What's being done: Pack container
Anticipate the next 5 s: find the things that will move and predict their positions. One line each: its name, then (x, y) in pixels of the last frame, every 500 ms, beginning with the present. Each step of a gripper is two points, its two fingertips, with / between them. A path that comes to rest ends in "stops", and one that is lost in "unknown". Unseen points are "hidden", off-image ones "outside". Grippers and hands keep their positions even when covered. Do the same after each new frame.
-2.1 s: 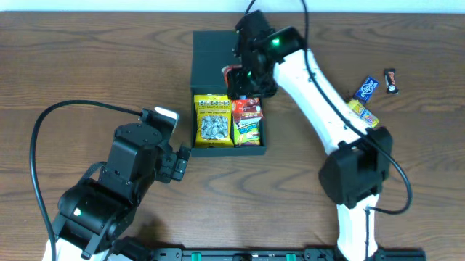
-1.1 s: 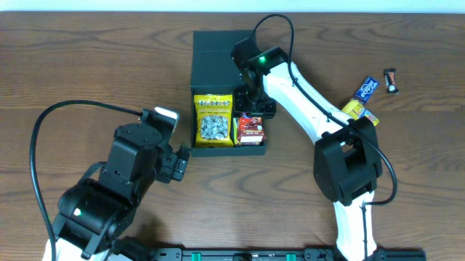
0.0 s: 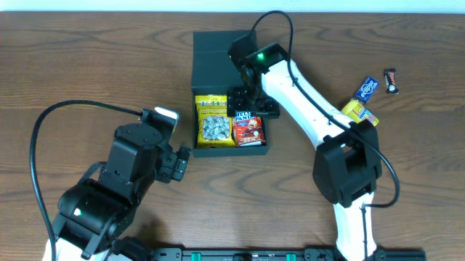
right gripper: (230, 113)/(269, 114) (227, 99)/(262, 96) (213, 116)/(245, 108) (219, 109)/(250, 101) (227, 93)/(258, 87) (264, 92)/(293, 86) (319, 102)/(346, 94) (341, 114)/(370, 103) (344, 120)/(373, 107) (343, 120)/(372, 108) (343, 121)/(364, 115)

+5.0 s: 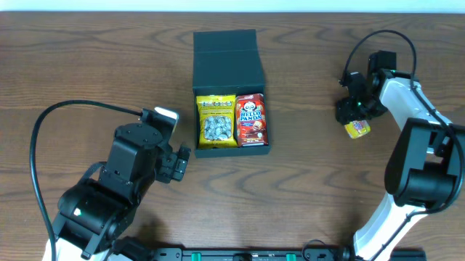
yellow candy bottle: (355, 120) (351, 120) (312, 76) (244, 78) (219, 98) (218, 100) stops
right gripper: (343, 121)/(364, 115) (340, 118)/(362, 116) (300, 75)/(322, 71) (246, 68)/(244, 86) (221, 87)/(218, 109) (221, 89)/(218, 111) (220, 91)/(217, 114) (230, 75)/(228, 99) (283, 51)/(296, 69) (327, 48)/(334, 64) (334, 63)/(357, 84)

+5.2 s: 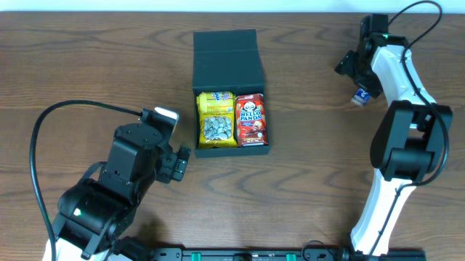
blue Eclipse mint tin: (365, 91) (365, 91) (365, 91) (362, 90) (354, 86) (342, 78) (270, 60) (220, 94) (222, 104) (223, 112) (222, 117)
right gripper: (337, 70)/(368, 93) (342, 73)/(375, 95) (345, 76)/(378, 95) (346, 79)/(374, 94) (345, 80)/(363, 90) (334, 73)/(351, 80) (264, 57)/(276, 64) (224, 87)/(219, 102) (225, 97)/(221, 112) (225, 103)/(222, 119) (226, 101)/(222, 118)

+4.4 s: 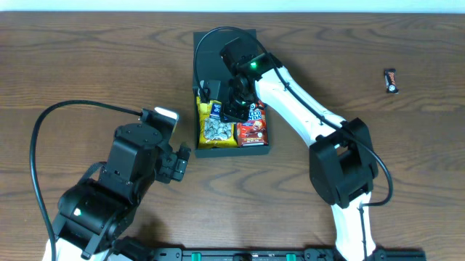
small black Mars bar: (391, 81) (391, 81) hidden hidden (391, 81) (391, 81) (391, 81) (391, 81) (387, 80) (352, 58) (291, 63)
right gripper: (225, 104)/(222, 120) (226, 102)/(222, 119) (258, 79)/(266, 97) (315, 69)/(333, 82) (377, 83)/(396, 86) (387, 75)/(406, 78) (382, 81)/(401, 84) (384, 81)/(399, 83) (382, 80)/(393, 82) (348, 55)/(356, 64) (289, 57)/(291, 70)

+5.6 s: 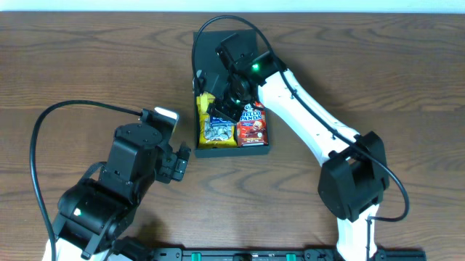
small black Mars bar: (220, 113) (225, 127) (224, 130) stops
left gripper: (185, 146)/(182, 149) (185, 146)/(182, 149) (185, 146)/(182, 149) (186, 143)/(182, 146) (195, 121)/(187, 125) (194, 84)/(182, 88) (176, 51)/(161, 53) (171, 38)/(159, 38) (170, 29)/(167, 28) (187, 60)/(185, 62) (188, 70)/(186, 71)
right gripper: (221, 107)/(217, 118) (225, 120)/(221, 132) (241, 103)/(246, 115) (265, 80)/(278, 94) (294, 64)/(308, 79) (304, 56)/(318, 73) (301, 51)/(315, 68) (287, 58)/(297, 70) (276, 69)/(280, 73) (264, 75)/(267, 78) (263, 77)/(265, 80)

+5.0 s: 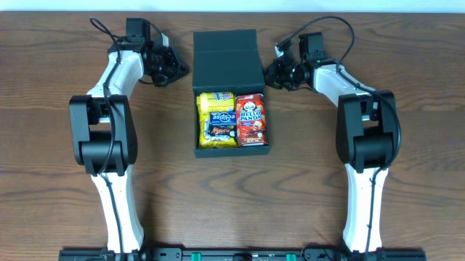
dark green box with hinged lid: (230, 94) (230, 93) (230, 92) (231, 85) (232, 88) (232, 90) (231, 120) stops
left gripper: (188, 70)/(186, 71) (191, 68)/(189, 70) (193, 64)/(191, 65) (196, 54)/(195, 57) (195, 42)/(194, 45) (192, 33)/(190, 36) (196, 44)/(195, 45) (190, 47)/(189, 49) (181, 91)/(179, 93) (161, 151)/(159, 154) (173, 175)/(171, 178)
right gripper: (263, 77)/(265, 80) (262, 73)/(264, 76) (262, 65)/(263, 67) (264, 63)/(265, 66) (265, 59)/(266, 62) (265, 59)/(266, 62) (254, 66)/(255, 68) (264, 21)/(265, 23) (261, 18)/(262, 20) (237, 53)/(238, 55) (231, 62)/(232, 64)

